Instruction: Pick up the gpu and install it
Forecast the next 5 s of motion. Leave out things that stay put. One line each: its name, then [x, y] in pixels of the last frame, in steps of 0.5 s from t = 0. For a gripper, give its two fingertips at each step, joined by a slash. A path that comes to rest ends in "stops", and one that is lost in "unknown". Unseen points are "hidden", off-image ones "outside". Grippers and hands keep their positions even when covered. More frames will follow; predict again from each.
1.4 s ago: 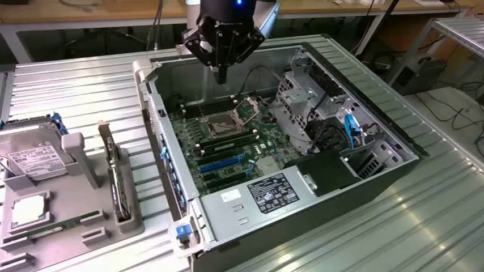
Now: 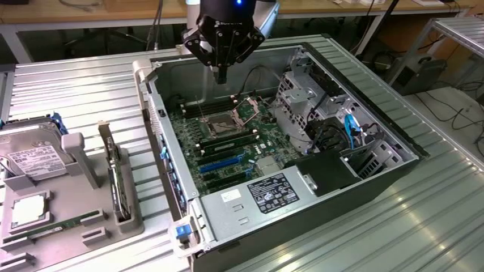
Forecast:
black two-finger gripper: [219, 83]/[224, 83] [211, 88]/[217, 88] [204, 94]/[209, 93] [197, 99]/[202, 99] [190, 104]/[195, 104] [178, 112]/[183, 111] [163, 121]/[168, 120] [147, 130]/[153, 129] [131, 139]/[136, 138] [111, 148]/[117, 146] [100, 153]/[106, 151]

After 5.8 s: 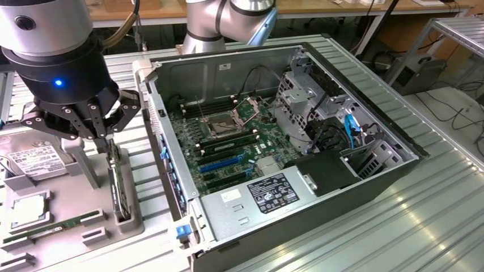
black two-finger gripper: [100, 153]/[106, 151] [98, 153]/[108, 150] [92, 154]/[114, 149] [90, 158]/[116, 152] [87, 162]/[115, 156] [85, 166]/[112, 159] [88, 169]/[114, 163] [90, 173]/[116, 166] [93, 176]/[118, 169] [96, 179]/[120, 172] [98, 183]/[123, 176]

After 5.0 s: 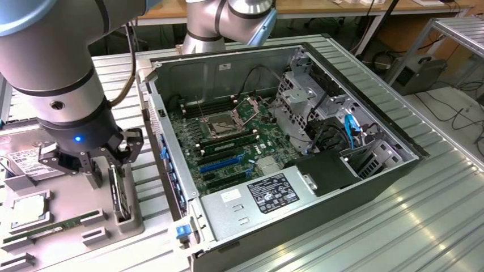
black two-finger gripper: [98, 183]/[123, 176] [99, 185]/[124, 179] [100, 186]/[124, 180] [101, 187]/[125, 181] [103, 187]/[124, 182] [105, 187]/[124, 182] [106, 187]/[123, 182] [108, 187]/[123, 182] [107, 185]/[121, 180] [106, 182]/[120, 178] [105, 180]/[119, 176]

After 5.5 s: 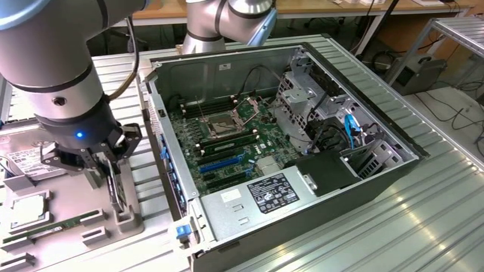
graphics card: [113, 172] [108, 164] [104, 157] [100, 150] [105, 139] [111, 129] [116, 118] [135, 114] [157, 110] [177, 108] [193, 107]
black two-finger gripper: [104, 178]/[118, 174] [99, 171]/[114, 166] [94, 163]/[110, 158] [89, 155]/[106, 150] [95, 144]/[113, 139] [101, 133]/[120, 128] [106, 122]/[126, 118] [125, 116]/[145, 112] [147, 110]/[166, 107] [167, 106]/[185, 104] [185, 104]/[200, 102]

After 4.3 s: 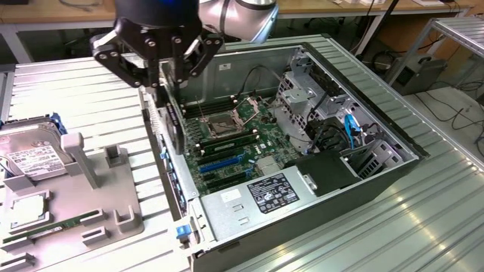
graphics card: [170, 108] [187, 108] [203, 107] [218, 106] [225, 105] [233, 104] [240, 103] [247, 102] stops
black two-finger gripper: [160, 107]/[178, 104] [178, 105]/[194, 103] [195, 103]/[210, 101] [211, 102]/[224, 100] [219, 101]/[231, 99] [227, 100]/[239, 98] [235, 100]/[246, 98] [243, 99]/[253, 97] stops

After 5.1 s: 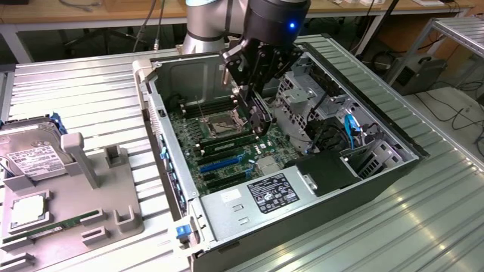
graphics card: [249, 102] [248, 101] [246, 100] [245, 99] [244, 98] [243, 97] [242, 97] [241, 98] [240, 99] stops
black two-finger gripper: [244, 99]/[255, 97] [244, 100]/[254, 97] [244, 100]/[253, 96] [244, 101]/[253, 96] [245, 101]/[253, 96] [245, 101]/[252, 96] [245, 102]/[252, 96] [246, 103]/[251, 97] [247, 105]/[251, 98] [248, 107]/[250, 100] [249, 108]/[250, 101]

